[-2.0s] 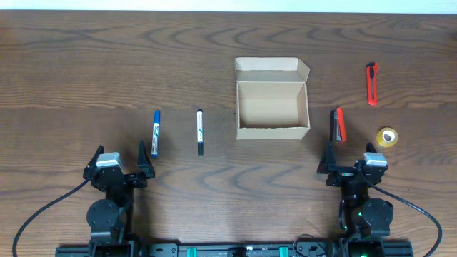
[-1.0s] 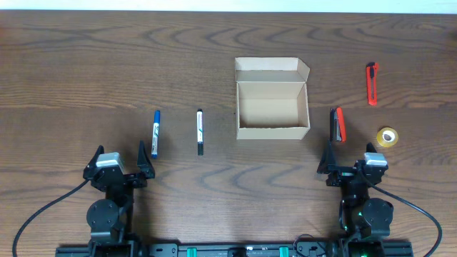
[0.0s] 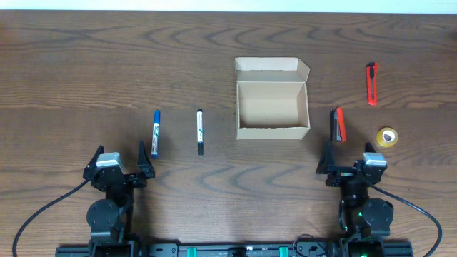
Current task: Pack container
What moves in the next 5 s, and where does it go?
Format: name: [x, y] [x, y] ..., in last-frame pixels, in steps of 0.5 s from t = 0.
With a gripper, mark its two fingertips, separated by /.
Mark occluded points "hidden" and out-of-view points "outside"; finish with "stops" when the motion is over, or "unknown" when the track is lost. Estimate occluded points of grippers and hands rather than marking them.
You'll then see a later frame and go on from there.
robot's right gripper: [328, 142]/[365, 144] [349, 137]/[392, 143] [369, 110]/[420, 115] [394, 100]/[444, 115] [415, 93]/[451, 113] [419, 97]/[453, 119] [400, 120]/[431, 141] [399, 126]/[427, 149] [389, 134]/[416, 155] [391, 135]/[417, 157] [393, 137]/[420, 158]

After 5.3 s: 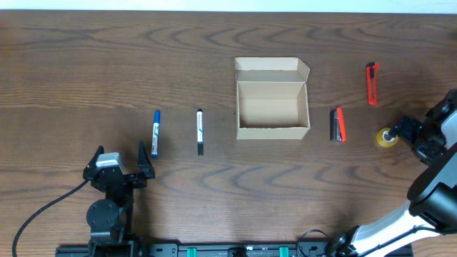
yellow tape roll: [387, 137] [387, 138] [387, 139] [390, 142] [395, 146] [391, 136] [362, 65] [290, 68] [272, 94] [271, 114] [271, 116]
robot's right gripper: [392, 137]/[420, 158] [390, 140]/[418, 161] [389, 141]/[416, 162] [395, 144]/[412, 157] [404, 149]/[404, 149] [397, 142]/[397, 142] [392, 59]/[392, 59] [287, 61]/[287, 61] [276, 96]/[276, 96] [277, 110]/[277, 110] [277, 114]/[277, 114]

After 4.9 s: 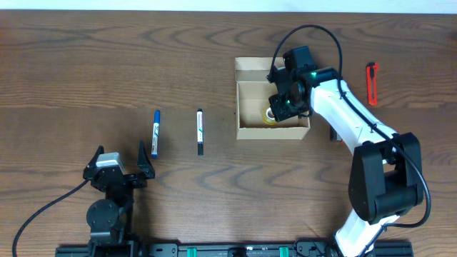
red and black stapler: [338, 125] [338, 125] [338, 125] [338, 125] [338, 125] [338, 125] [338, 125] [338, 125] [338, 125] [339, 125] [343, 113]
robot's right gripper: [277, 112]/[277, 112] [274, 115]/[280, 113] [268, 101]/[289, 93] [346, 41]/[387, 36] [349, 79]/[390, 77] [337, 114]/[376, 112] [332, 119]/[366, 120] [331, 119]/[364, 119] [329, 123]/[361, 124] [328, 126]/[355, 127] [341, 126]/[341, 126]

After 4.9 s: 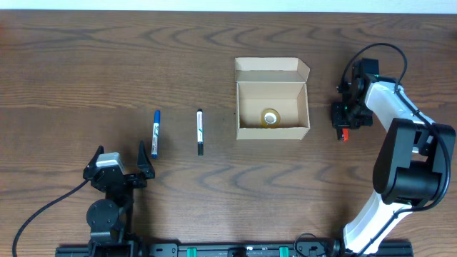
red and black stapler: [342, 124] [345, 84] [309, 58] [281, 61] [274, 86] [269, 104] [270, 106] stops
robot's right gripper: [341, 126]/[341, 126] [339, 109]/[340, 109] [311, 29]/[312, 28] [275, 81]/[276, 80] [268, 106]/[269, 105] [270, 109]/[270, 109] [269, 112]/[274, 107] [269, 107]/[275, 100] [306, 33]/[343, 12] [399, 25]/[444, 22] [371, 60]/[405, 64]

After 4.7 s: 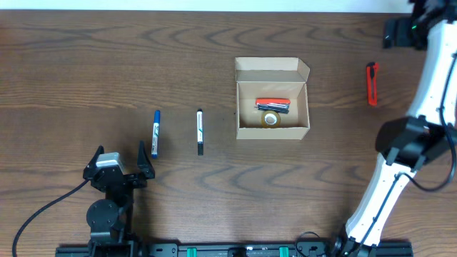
red utility knife: [372, 84] [372, 84] [372, 84] [372, 84] [372, 84] [372, 84] [372, 84] [383, 35] [367, 9] [305, 30] [265, 89]
robot's right gripper: [386, 41]/[424, 43] [372, 62]/[406, 67] [371, 67]/[402, 74] [359, 80]/[389, 87] [356, 85]/[386, 90] [358, 92]/[383, 95] [371, 93]/[371, 93] [375, 62]/[375, 62] outside [307, 37]/[307, 37] [270, 98]/[270, 98]

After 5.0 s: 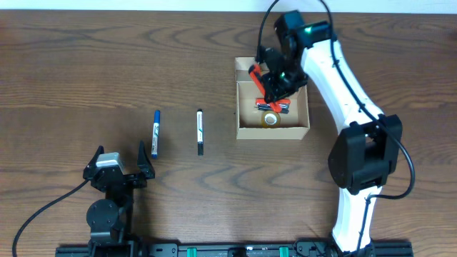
red utility knife: [265, 89] [268, 97] [270, 94] [270, 97] [272, 96] [271, 97] [268, 101] [266, 106] [260, 112] [256, 111] [256, 111]
robot's right gripper: [270, 98]/[270, 98] [274, 108]/[274, 108] [275, 104]/[275, 104] [276, 103]/[276, 103] [280, 105]/[280, 105] [281, 103]/[281, 103] [277, 111]/[277, 111] [277, 115]/[277, 115] [273, 121]/[280, 108] [272, 104]/[281, 90] [277, 80]/[295, 49]

